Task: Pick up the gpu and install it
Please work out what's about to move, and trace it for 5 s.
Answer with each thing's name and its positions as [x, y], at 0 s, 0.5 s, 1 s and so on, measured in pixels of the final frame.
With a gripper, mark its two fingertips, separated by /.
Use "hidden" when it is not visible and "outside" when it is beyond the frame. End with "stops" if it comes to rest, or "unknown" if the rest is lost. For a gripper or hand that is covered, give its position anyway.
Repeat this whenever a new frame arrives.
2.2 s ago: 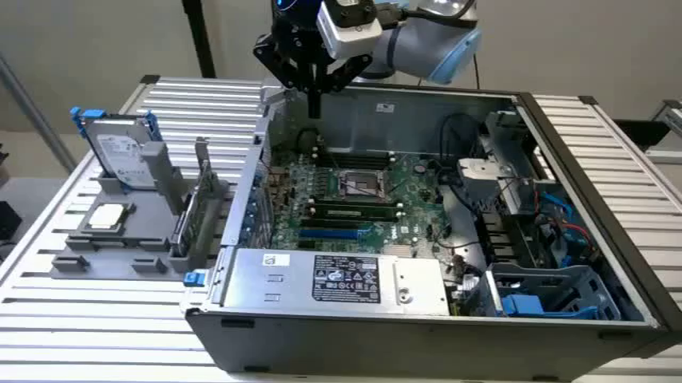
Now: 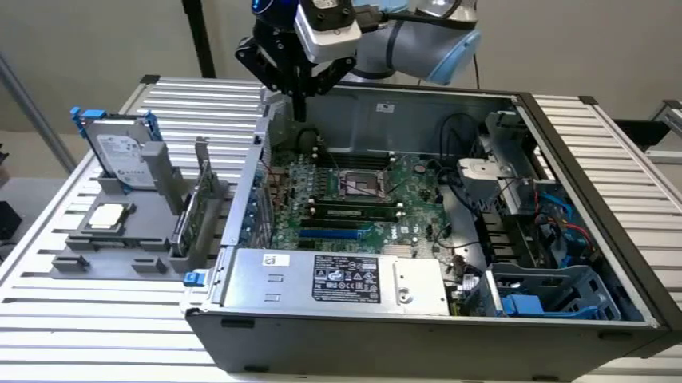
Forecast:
gripper: [298, 117]/[298, 117] [280, 120]/[280, 120] [262, 123]/[262, 123] [242, 125]/[242, 125] [223, 126]/[223, 126] [204, 129]/[204, 129] [186, 134]/[186, 134] [169, 138]/[169, 138] stops

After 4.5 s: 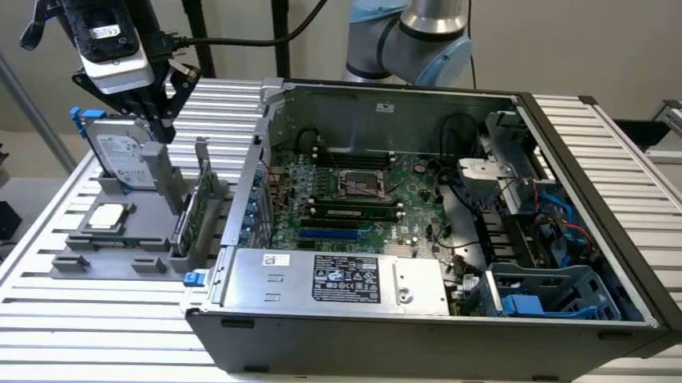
gripper: [167, 139]/[167, 139] [167, 139]/[167, 139] [199, 132]/[128, 129] [199, 132]/[128, 129] [199, 134]/[129, 131] [201, 140]/[132, 137] [203, 146]/[135, 143] [204, 152]/[137, 148] [206, 157]/[140, 154] [207, 163]/[142, 159] [209, 168]/[145, 165]

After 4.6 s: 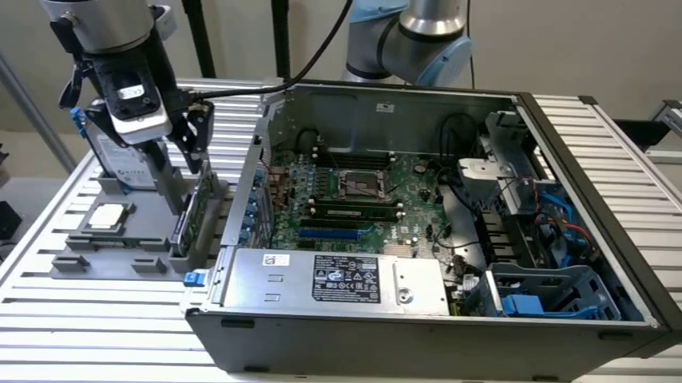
gripper: [208, 164]/[143, 160] [209, 169]/[145, 166] [211, 174]/[148, 171] [212, 179]/[149, 176] [212, 183]/[151, 180] [212, 188]/[152, 185] [212, 193]/[152, 190] [213, 197]/[154, 194] [215, 200]/[157, 197] [216, 202]/[159, 199] [207, 205]/[172, 203]

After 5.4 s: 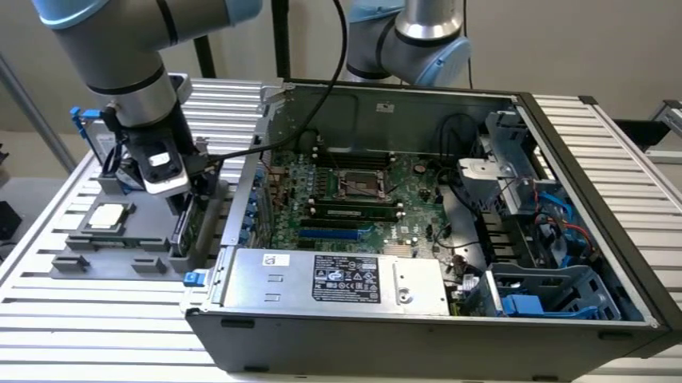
gripper: [192, 206]/[192, 206] [192, 207]/[192, 207] [192, 208]/[192, 208] [192, 208]/[192, 208] [192, 208]/[192, 208] [217, 203]/[161, 199] [216, 200]/[159, 196] [206, 201]/[171, 199] [190, 204]/[190, 204] [190, 205]/[190, 205] [216, 202]/[159, 199]

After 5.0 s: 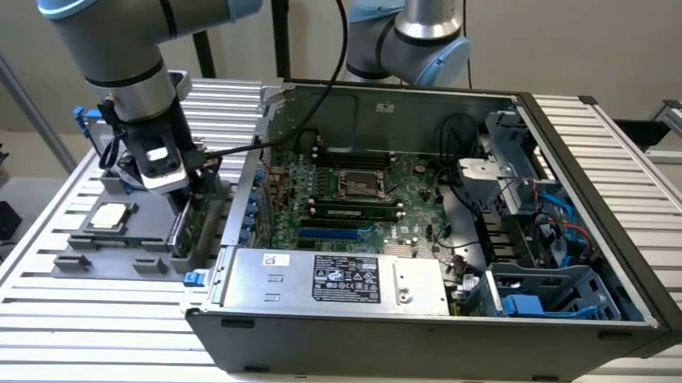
green graphics card: [193, 207] [193, 207] [193, 208] [193, 208] [194, 208] [194, 208] [193, 207] [192, 206] [191, 205] [188, 199] [183, 190]
gripper: [216, 202]/[159, 199] [206, 204]/[171, 202] [190, 207]/[190, 207] [190, 207]/[190, 207] [190, 207]/[190, 207] [190, 206]/[190, 206] [190, 206]/[190, 206] [190, 206]/[190, 206] [188, 202]/[188, 202] [184, 192]/[184, 192] [180, 181]/[180, 181]

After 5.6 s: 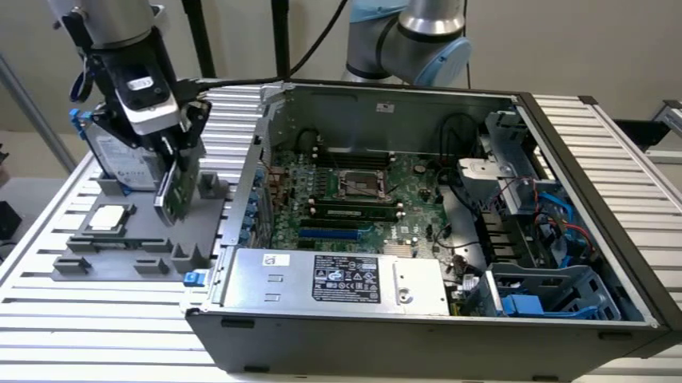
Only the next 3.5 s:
green graphics card: [179, 179] [179, 169] [181, 157] [183, 145] [185, 132] [199, 123] [212, 115] [226, 107]
gripper: [177, 167]/[177, 167] [178, 154]/[178, 154] [180, 141]/[180, 141] [182, 126]/[182, 126] [185, 111]/[185, 111] [189, 94]/[189, 94] [204, 81]/[204, 81] [224, 80]/[224, 80]

